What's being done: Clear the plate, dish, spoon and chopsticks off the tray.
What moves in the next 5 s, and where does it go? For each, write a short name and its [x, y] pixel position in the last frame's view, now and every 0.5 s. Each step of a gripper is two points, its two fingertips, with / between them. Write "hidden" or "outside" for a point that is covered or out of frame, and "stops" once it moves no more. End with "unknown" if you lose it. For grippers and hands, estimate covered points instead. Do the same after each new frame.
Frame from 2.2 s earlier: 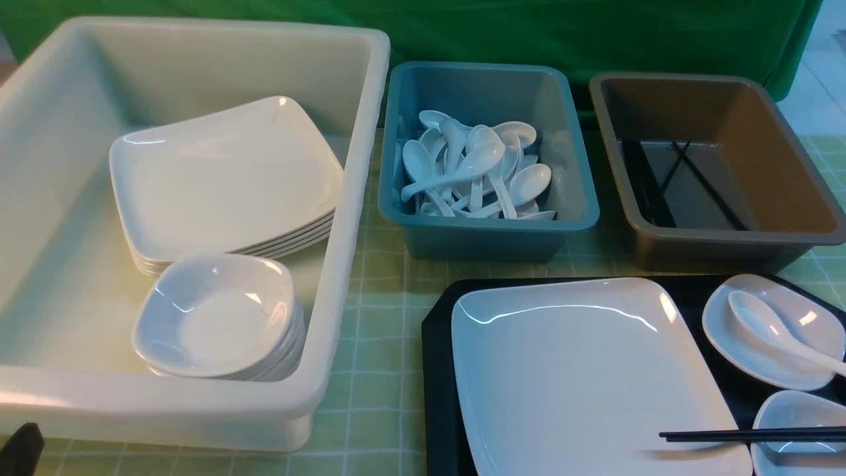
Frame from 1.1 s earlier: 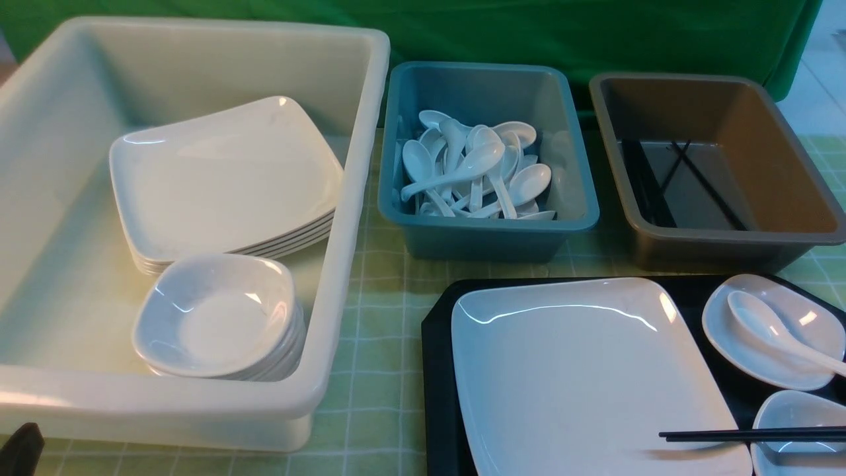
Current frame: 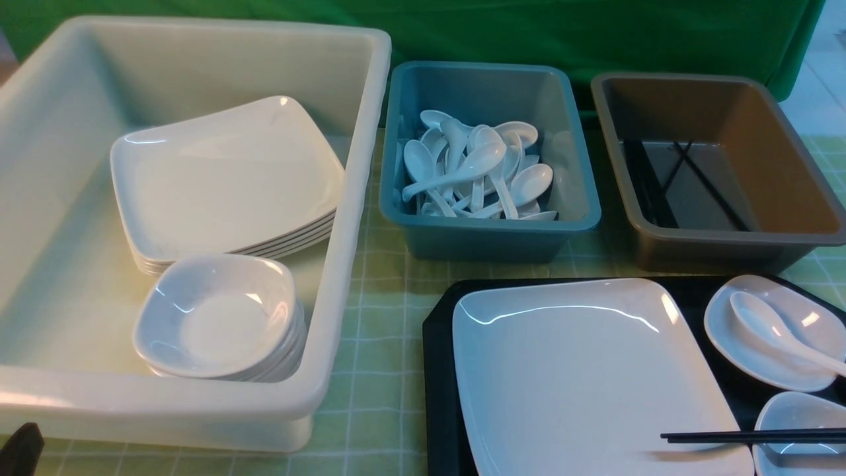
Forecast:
black chopsticks: [761, 435] [761, 435] [761, 435] [761, 435] [758, 409] [744, 278] [729, 147] [717, 120] [707, 161] [701, 185] [701, 185]
robot's right gripper: outside outside [829, 446]/[836, 402] [805, 449]/[798, 406] [805, 446]/[802, 435] outside [751, 60]/[762, 54] [684, 128]/[704, 127] [799, 135]/[806, 132] [825, 360]/outside [828, 384]/outside

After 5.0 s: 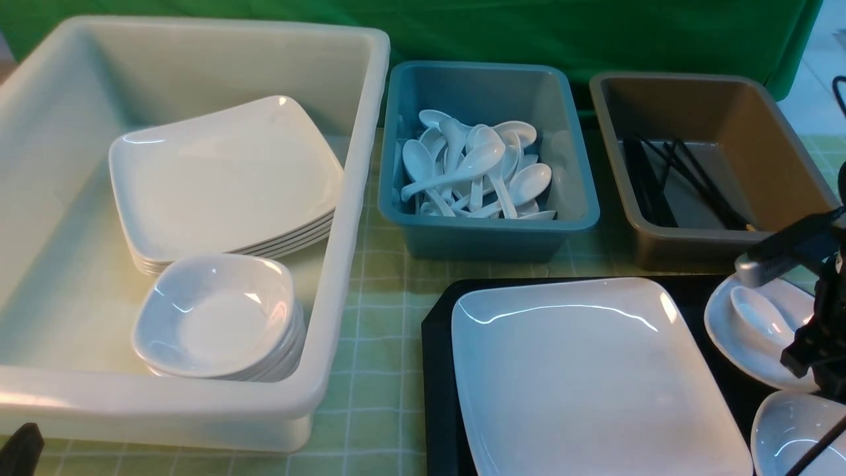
white soup spoon: [783, 329] [789, 298] [793, 257] [534, 59] [484, 152] stops
small white dish: [808, 442] [809, 446] [810, 451] [810, 451] [810, 451] [810, 451] [810, 451] [811, 451] [817, 452] [822, 452] [795, 419]
robot's right gripper: [828, 384]/outside outside [813, 319]/[826, 314] [524, 103]/[541, 96] [578, 89]/[595, 80] [783, 255]/[784, 254] outside outside outside outside outside

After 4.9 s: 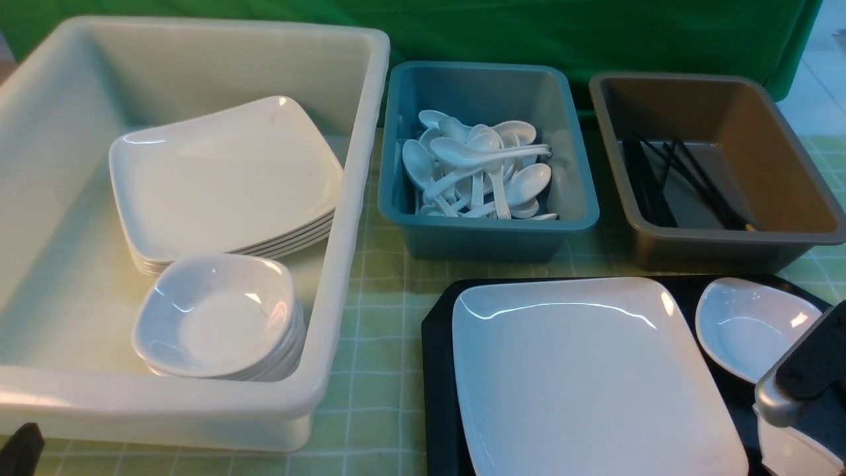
small white dish: [812, 444] [731, 316] [497, 231] [216, 245] [211, 297] stops
small white dish: [764, 335] [764, 335] [764, 335] [764, 335] [764, 335] [764, 335] [764, 335] [765, 334] [775, 338] [734, 317] [384, 128]
large white square plate: [591, 386] [591, 386] [591, 386] [591, 386] [591, 386] [591, 386] [591, 386] [591, 386] [595, 385] [609, 381] [609, 381]
robot's right gripper: outside outside [558, 191]/[560, 187] [223, 243]/[223, 239] [241, 304]/[238, 291] [287, 264]/[277, 209] [722, 170]/[722, 170] [765, 371]/[791, 346] [766, 388]/[776, 371] [795, 365]/[797, 363] [374, 196]/[375, 192]

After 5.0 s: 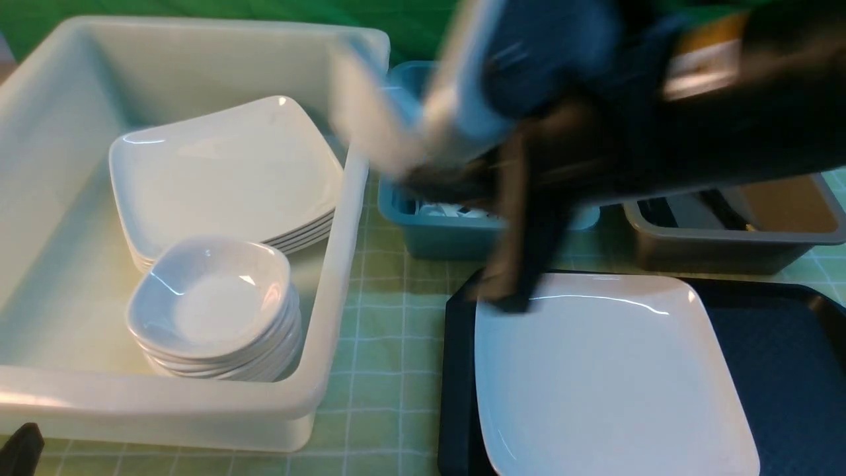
small white dish: [394, 119] [250, 253] [210, 292] [210, 292] [210, 292] hidden hidden hidden [210, 292] stops
robot's left gripper: outside/[30, 432] outside/[30, 432] outside/[30, 432] outside/[30, 432] [31, 406]/[31, 387] [61, 289]/[62, 288] [375, 314]/[376, 314] outside outside outside/[557, 471] [499, 451]/[541, 446]
robot's right gripper: [415, 185]/[416, 181] [212, 302]/[212, 295] [225, 315]/[227, 271] [384, 125]/[386, 120] outside outside outside outside stops

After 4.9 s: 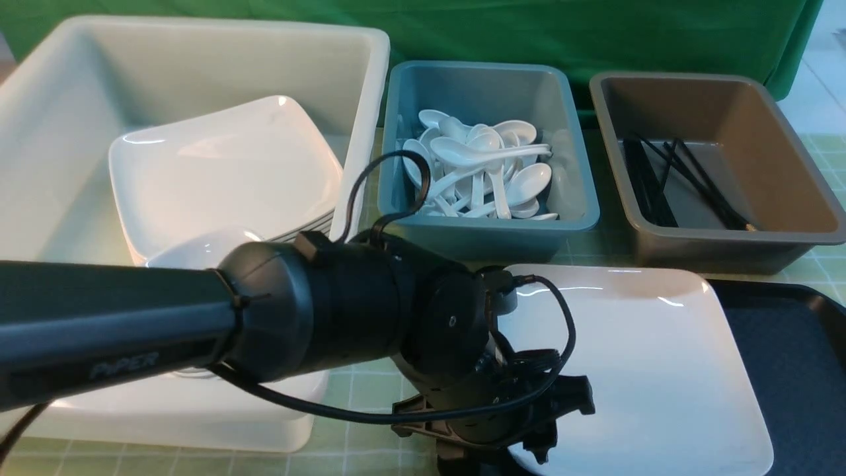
large white square plate: [619, 372] [629, 372] [642, 373] [689, 288] [469, 73] [140, 56] [201, 135] [215, 162] [223, 172] stops
robot's left gripper: [500, 450]/[542, 445] [513, 432]/[564, 423] [528, 420]/[569, 411] [590, 359]/[594, 358] [260, 14]/[263, 10] [4, 73]/[6, 70] [92, 159]/[94, 156] [115, 207]/[122, 196] [102, 235]/[140, 196] [73, 124]/[76, 123] [56, 107]/[57, 107]
robot's right gripper: outside outside outside outside outside outside outside outside outside outside [784, 383]/[785, 379]

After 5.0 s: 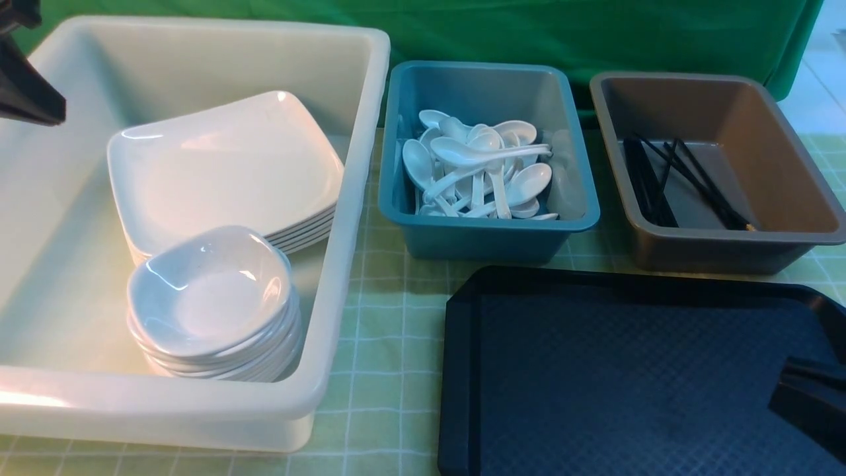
robot's left gripper: [56, 107]/[57, 107] outside outside outside outside outside outside outside outside [16, 414]/[17, 414] outside/[1, 430]
robot's right gripper: [784, 383]/[785, 379] [782, 386]/[785, 378] [758, 466]/[760, 451] outside outside outside outside stops

